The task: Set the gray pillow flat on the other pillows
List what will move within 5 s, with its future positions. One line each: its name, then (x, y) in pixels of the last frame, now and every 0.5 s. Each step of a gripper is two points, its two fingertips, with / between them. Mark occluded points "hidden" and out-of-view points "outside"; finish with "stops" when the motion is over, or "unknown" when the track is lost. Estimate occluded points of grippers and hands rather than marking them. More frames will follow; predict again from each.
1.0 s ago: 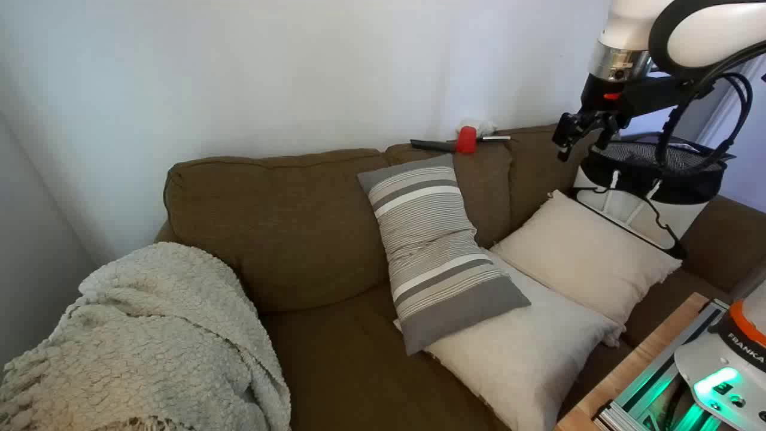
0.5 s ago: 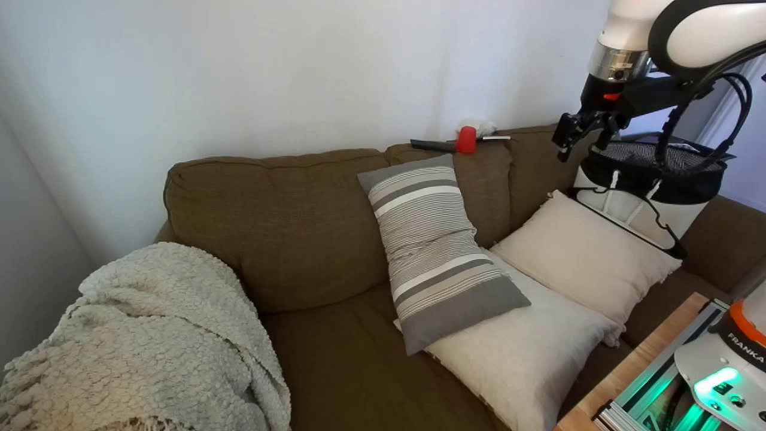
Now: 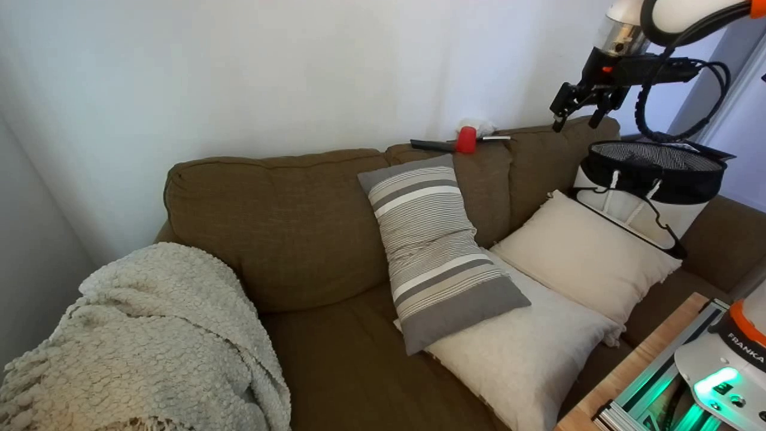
robot gripper: (557, 131)/(592, 127) (571, 109)/(601, 100) (570, 110)/(601, 101) (547, 103)/(567, 91) (490, 103)/(493, 92) (460, 121)/(461, 109) (430, 140)/(430, 125) (417, 162)/(411, 149) (417, 174)/(410, 160) (420, 176)/(415, 165) (423, 176)/(421, 171)

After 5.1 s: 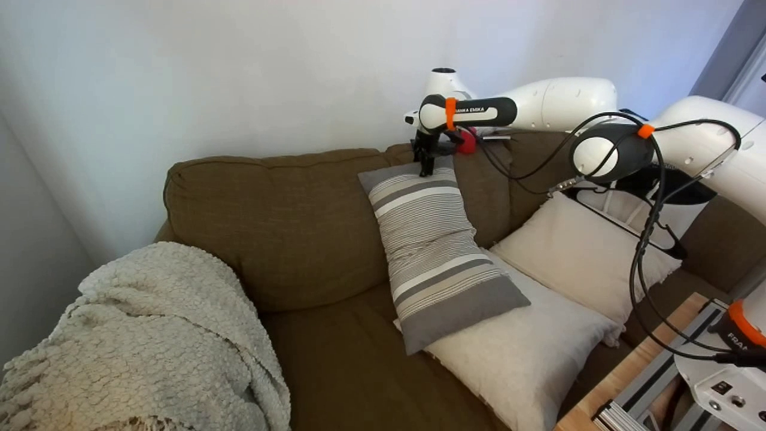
gray striped pillow: (436, 251) (437, 248) (439, 244) (443, 237) (443, 234) (449, 233) (459, 231) (464, 232) (470, 237) (478, 243) (484, 248)
robot gripper: (424, 176)/(421, 171) (427, 167)/(425, 162) (430, 158)/(428, 153) (433, 145)/(432, 141) (431, 142)/(430, 137) (441, 139)/(440, 135) (457, 138)/(458, 134) (464, 138)/(467, 135) (478, 142)/(482, 139) (493, 144)/(505, 141) (501, 135)/(535, 129)

